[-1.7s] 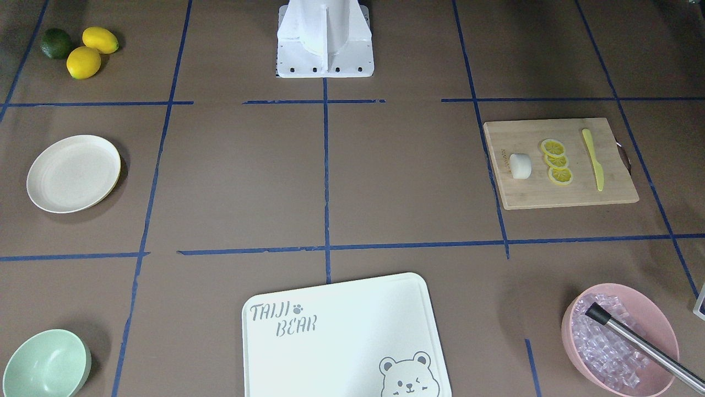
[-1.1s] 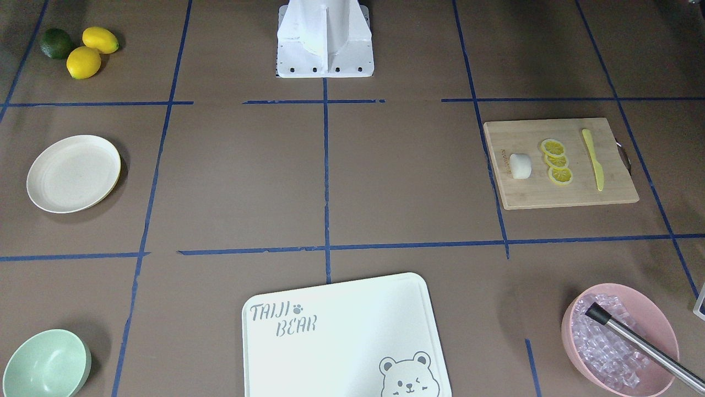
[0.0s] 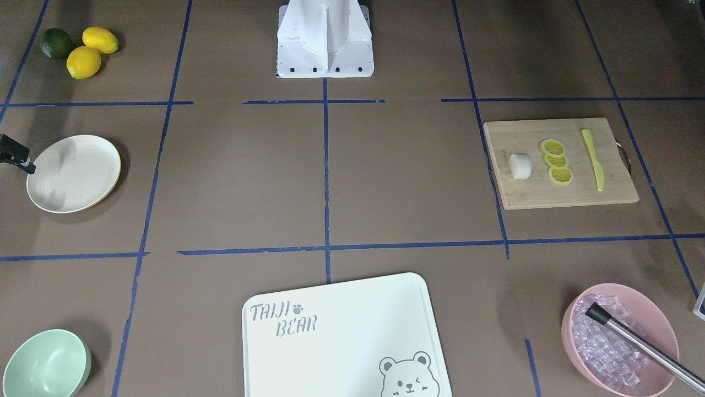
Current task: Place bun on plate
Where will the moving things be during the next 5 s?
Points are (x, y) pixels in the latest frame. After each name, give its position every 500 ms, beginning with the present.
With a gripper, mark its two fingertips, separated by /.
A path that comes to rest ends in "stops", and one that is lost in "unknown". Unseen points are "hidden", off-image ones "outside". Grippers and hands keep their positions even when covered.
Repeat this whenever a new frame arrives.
round white plate: (74, 173) (79, 170) (84, 166) (109, 167) (166, 171) (245, 173) (324, 174) (335, 174) stops
robot's right gripper: (30, 172)/outside (48, 169)/(18, 174) (44, 171)/(40, 172) (59, 175)/(57, 176) (131, 184)/(129, 185) (247, 185)/(245, 185) (294, 183)/(292, 183) (307, 179)/(283, 185) (259, 203)/(219, 207) (123, 225)/(76, 235) outside

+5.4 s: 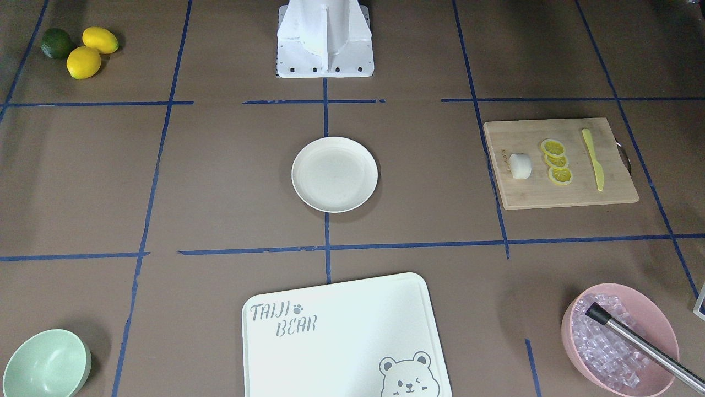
small white bun: (520, 165) (520, 165) (520, 165) (520, 165) (520, 165) (508, 165) (485, 165) (462, 165) (426, 168) (375, 172) (324, 176)
robot's left gripper: outside outside (670, 167)/(632, 157) (584, 161)/(547, 157) (550, 161)/(514, 157) (536, 169)/(502, 165) (523, 170)/(507, 168) (494, 170)/(483, 169) (412, 160)/(401, 161) (336, 172)/(325, 174) (329, 177)/(312, 180)

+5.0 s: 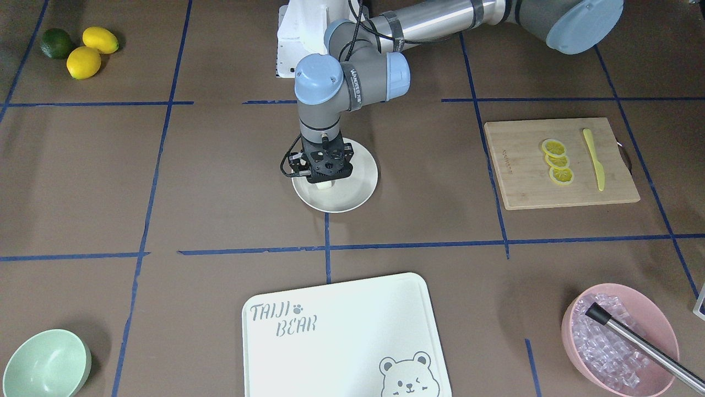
robot's left gripper: (329, 176)/(312, 180) (343, 169)/(305, 174) (448, 148)/(406, 145) (611, 133)/(565, 121) outside/(700, 120) outside outside stops

